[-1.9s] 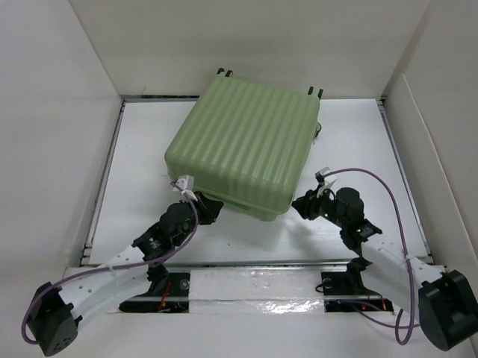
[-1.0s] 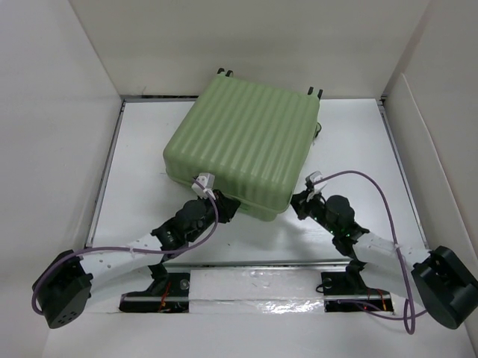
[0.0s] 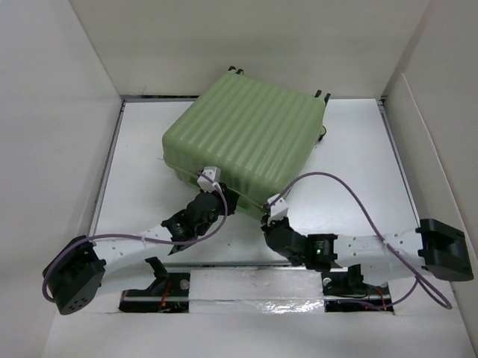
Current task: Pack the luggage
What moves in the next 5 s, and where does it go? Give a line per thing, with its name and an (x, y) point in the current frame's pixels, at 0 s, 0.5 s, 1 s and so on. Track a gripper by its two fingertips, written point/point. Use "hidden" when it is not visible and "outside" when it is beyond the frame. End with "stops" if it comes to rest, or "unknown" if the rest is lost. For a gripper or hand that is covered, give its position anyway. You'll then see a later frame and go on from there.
green hard-shell suitcase: (245, 142) (246, 142) (246, 142) (253, 146) (277, 164) (278, 174) (278, 174) (275, 170) (264, 155) (253, 151) (257, 150)
robot's left gripper: (235, 194)/(239, 194) (186, 164)/(200, 160) (149, 124)/(154, 114) (175, 142)/(181, 133) (201, 179)/(207, 173) (202, 184)/(209, 179) (202, 183)/(209, 179) (203, 184)/(210, 181) (214, 193)/(222, 192) (239, 204)/(246, 206) (236, 191)/(243, 192)
robot's right gripper: (259, 222)/(259, 222) (257, 222)/(257, 222) (258, 226)/(258, 226) (255, 221)/(255, 221) (206, 223)/(206, 223) (206, 250)/(214, 234) (326, 126)/(326, 126) (337, 140)/(337, 140) (292, 96)/(296, 95) (282, 83)/(303, 77) (322, 93)/(346, 76)

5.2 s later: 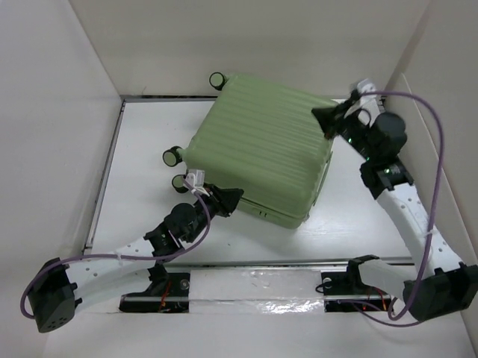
robot's left gripper: (239, 189)/(242, 189) (260, 224)/(262, 225) (269, 217)/(272, 220) (275, 219)/(279, 221) (275, 217)/(279, 219) (276, 215)/(280, 217) (286, 209)/(289, 211) (247, 196)/(264, 200) (164, 148)/(175, 132) (172, 137)/(181, 119) (180, 132)/(182, 119)
robot's right gripper: (312, 109)/(312, 109) (315, 200)/(315, 200) (306, 210)/(312, 208) (303, 221)/(311, 220) (297, 216)/(300, 215) (296, 216)/(296, 216) (289, 222)/(289, 222) (275, 227)/(275, 227) (266, 232)/(266, 232) stops

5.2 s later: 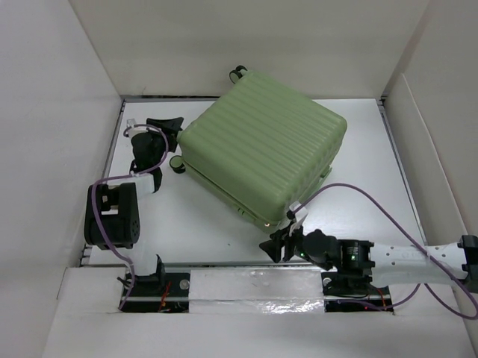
robot's left gripper: (180, 131)/(182, 118) (168, 123)/(174, 112) (166, 140)/(171, 128) (171, 152)/(176, 142) (179, 167)/(185, 160) (177, 169)/(184, 162) (176, 164)/(184, 156) stops
robot's right gripper: (260, 243)/(269, 235) (262, 240)/(275, 232) (266, 234)/(275, 230) (290, 224)/(290, 224) (247, 235)/(247, 235) (286, 242)/(292, 240) (301, 235)/(313, 235) (306, 221)/(315, 220) (308, 212)/(316, 212) (306, 214)/(315, 215) (304, 221)/(316, 221)

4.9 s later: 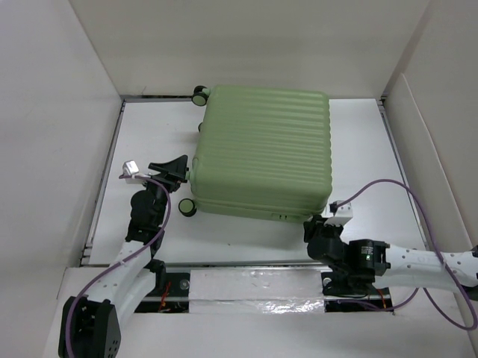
green hard-shell suitcase: (262, 153) (262, 151) (259, 149) (257, 147) (259, 147) (259, 147) (259, 147) (259, 147) (258, 145) (265, 144) (281, 144)
robot's left gripper: (177, 164)/(185, 156) (177, 163)/(185, 155) (177, 164)/(185, 156) (177, 165)/(184, 159) (181, 169)/(188, 164) (182, 169)/(189, 164) (182, 169)/(190, 164) (183, 169)/(190, 165) (185, 170)/(192, 166) (197, 171)/(206, 168) (219, 173)/(229, 172)
robot's right gripper: (305, 222)/(316, 222) (309, 213)/(316, 212) (308, 206)/(308, 206) (238, 213)/(238, 213) (242, 222)/(242, 221) (292, 208)/(300, 207) (293, 201)/(301, 199) (287, 201)/(299, 198) (297, 194)/(300, 193) (277, 198)/(277, 198) (238, 214)/(238, 214)

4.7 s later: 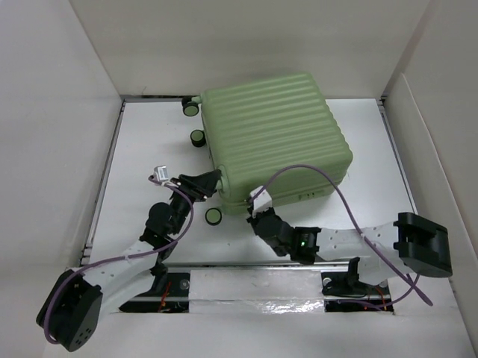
green hard-shell suitcase: (273, 144) (286, 143) (300, 150) (298, 159) (297, 165) (300, 165) (300, 156) (294, 137) (294, 129) stops
robot's left gripper: (211, 173)/(219, 170) (230, 172)/(241, 171) (236, 166)/(257, 167) (185, 123)/(202, 119) (188, 142)/(212, 149) (201, 143)/(218, 151) (208, 144)/(222, 150) (207, 152)/(223, 154) (225, 161)/(236, 162) (218, 157)/(237, 158) (221, 155)/(232, 155)
robot's right gripper: (248, 209)/(248, 209) (241, 213)/(241, 213) (266, 224)/(266, 224) (268, 242)/(268, 242) (278, 243)/(278, 243) (281, 243)/(281, 243) (287, 239)/(287, 239) (308, 213)/(308, 213) (334, 186)/(334, 186) (323, 191)/(323, 191) (295, 213)/(295, 213)

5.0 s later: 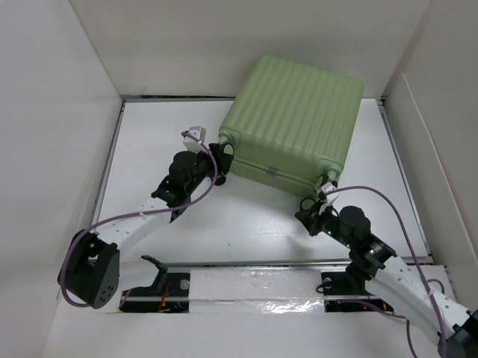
green hard-shell suitcase: (292, 128) (292, 128) (291, 126) (290, 125) (289, 122) (286, 120) (283, 118) (283, 119) (278, 120) stops
robot's left gripper: (221, 155)/(232, 155) (218, 154)/(230, 153) (218, 152)/(229, 151) (217, 148)/(228, 147) (218, 147)/(228, 145) (217, 145)/(228, 143) (214, 143)/(225, 141) (216, 148)/(227, 147) (206, 144)/(215, 141) stops
robot's right gripper: (295, 213)/(295, 213) (314, 204)/(323, 203) (320, 198)/(329, 198) (323, 184)/(332, 184) (329, 183)/(342, 182) (325, 179)/(331, 178) (321, 177)/(321, 177) (305, 193)/(305, 193) (323, 190)/(333, 189) (314, 186)/(323, 182) (308, 184)/(316, 180)

